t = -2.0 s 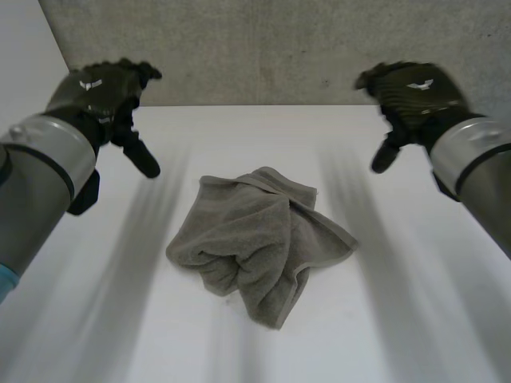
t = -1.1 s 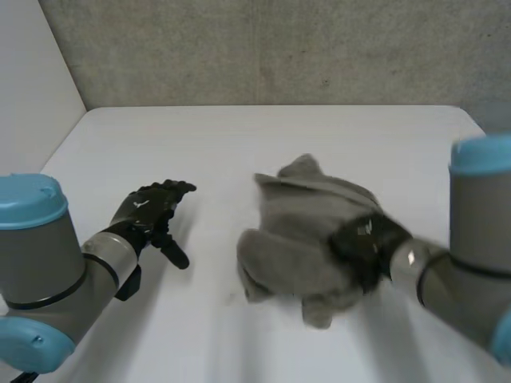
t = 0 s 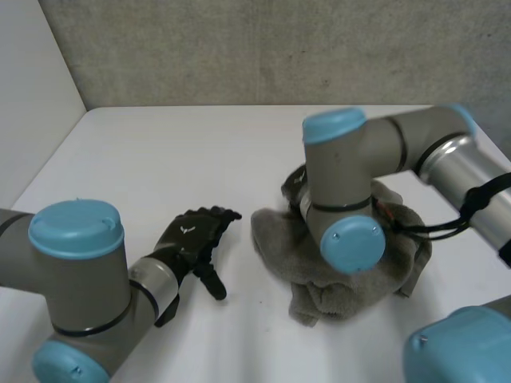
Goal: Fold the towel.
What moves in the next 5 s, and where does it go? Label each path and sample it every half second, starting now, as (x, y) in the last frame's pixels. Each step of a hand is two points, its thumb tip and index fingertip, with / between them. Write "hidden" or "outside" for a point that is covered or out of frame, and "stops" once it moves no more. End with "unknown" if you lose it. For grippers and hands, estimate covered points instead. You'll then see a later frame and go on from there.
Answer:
gray terry towel: (342, 248) (352, 252) (370, 175) (387, 97) (373, 178) (359, 259) (356, 275) (356, 275) (356, 271) (311, 258) (310, 225)
left robot hand: (221, 296)/(240, 216) (277, 239)/(299, 164) (226, 147)/(240, 96) (175, 54)/(182, 28) (232, 143)/(249, 105) (289, 232)/(316, 182) (315, 243)/(353, 203) (319, 231)/(342, 215) (316, 211)/(335, 195) (164, 206)/(178, 190) (120, 176)/(130, 161)
right robot hand: (307, 223)/(290, 203) (374, 209)/(351, 185) (408, 114)/(391, 93) (443, 20)/(431, 0) (426, 145)/(404, 96) (409, 270)/(377, 193) (409, 381)/(359, 297) (407, 361)/(366, 295) (419, 319)/(385, 271) (394, 325)/(362, 265) (407, 260)/(381, 210)

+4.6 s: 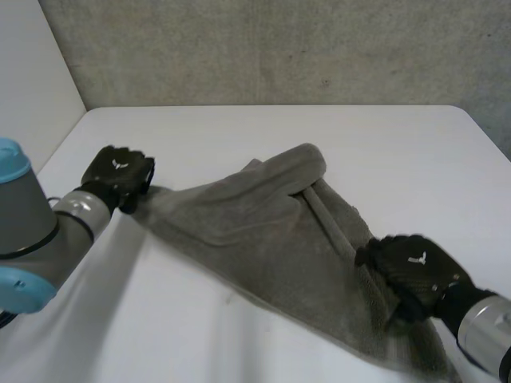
gray terry towel: (302, 255) (312, 217) (323, 179) (282, 177) (226, 148) (246, 124) (244, 223) (242, 221) (237, 218) (232, 216) (234, 213)
left robot hand: (134, 205)/(146, 189) (116, 169)/(126, 154) (99, 133)/(107, 119) (83, 112)/(91, 97) (77, 113)/(85, 97) outside (107, 226)/(114, 213) (106, 228)/(116, 206) (123, 252)/(144, 212) (140, 277)/(172, 218) (138, 283)/(166, 236)
right robot hand: (389, 326)/(357, 263) (412, 244)/(388, 196) (435, 161)/(418, 129) (434, 126)/(420, 107) (411, 147)/(396, 133) outside (378, 290)/(346, 241) (384, 294)/(356, 228) (385, 262)/(366, 219) (385, 231)/(377, 211) (389, 215)/(384, 201)

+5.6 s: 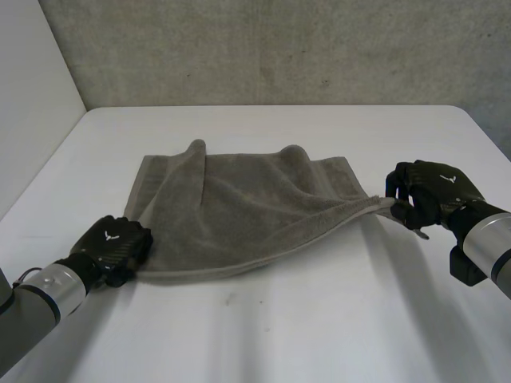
gray terry towel: (238, 209) (274, 207) (286, 220) (302, 206) (319, 185) (317, 190) (275, 232) (269, 213) (262, 195) (261, 189) (258, 199)
left robot hand: (131, 274)/(144, 259) (94, 182)/(100, 173) (127, 255)/(150, 213) (174, 321)/(202, 259) (160, 272)/(175, 229) (126, 216)/(134, 197) (129, 227)/(139, 209) (136, 234)/(142, 215) (142, 240)/(144, 221) (135, 235)/(136, 205) (111, 221)/(114, 197)
right robot hand: (395, 210)/(390, 196) (433, 151)/(424, 136) (435, 157)/(427, 143) (442, 128)/(435, 112) (451, 99)/(445, 83) (445, 128)/(436, 111) (424, 219)/(408, 204) (415, 226)/(402, 213) (406, 233)/(396, 222) (421, 215)/(413, 202) (434, 214)/(425, 202)

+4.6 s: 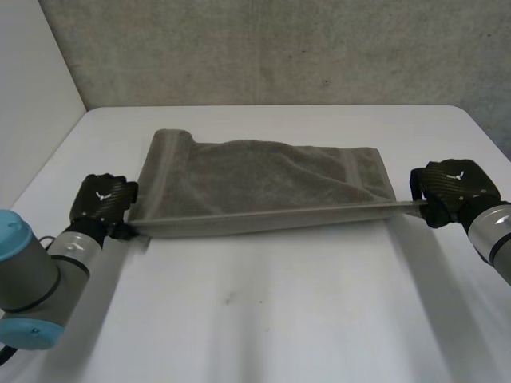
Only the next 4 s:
gray terry towel: (261, 188) (258, 201) (262, 212) (274, 185) (274, 130) (269, 125) (279, 185) stops
left robot hand: (132, 233)/(133, 203) (105, 219)/(110, 196) (85, 203)/(92, 187) (89, 148)/(96, 130) (111, 96)/(117, 76) (128, 150)/(130, 133) (137, 218)/(145, 202) (133, 225)/(145, 194) (129, 215)/(138, 203)
right robot hand: (424, 212)/(417, 199) (436, 215)/(427, 203) (465, 201)/(453, 189) (477, 141)/(465, 127) (436, 105)/(423, 91) (415, 159)/(404, 147) (445, 215)/(436, 202) (448, 215)/(439, 203) (450, 213)/(441, 201)

